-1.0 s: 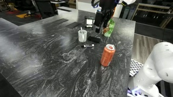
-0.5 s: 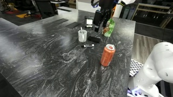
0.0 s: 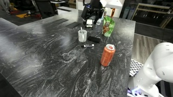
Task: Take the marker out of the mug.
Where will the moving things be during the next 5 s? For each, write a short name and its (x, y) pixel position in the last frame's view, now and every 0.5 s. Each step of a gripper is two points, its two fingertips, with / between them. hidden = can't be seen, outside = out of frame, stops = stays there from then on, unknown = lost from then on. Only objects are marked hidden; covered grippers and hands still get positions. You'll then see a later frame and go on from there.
white marker with black cap: (82, 34) (82, 34) (82, 34) (82, 34) (82, 34) (83, 34) (81, 34) (77, 27) (71, 33) (77, 43) (83, 52)
gripper: (94, 23)/(85, 25) (90, 26)/(81, 27) (90, 27)/(80, 28) (86, 28)/(81, 29) (84, 30)/(82, 30) (83, 32)/(81, 32) (81, 31)/(80, 31) (78, 21)/(76, 21) (71, 28)/(70, 28) (77, 43)/(75, 43) (84, 50)/(80, 51)

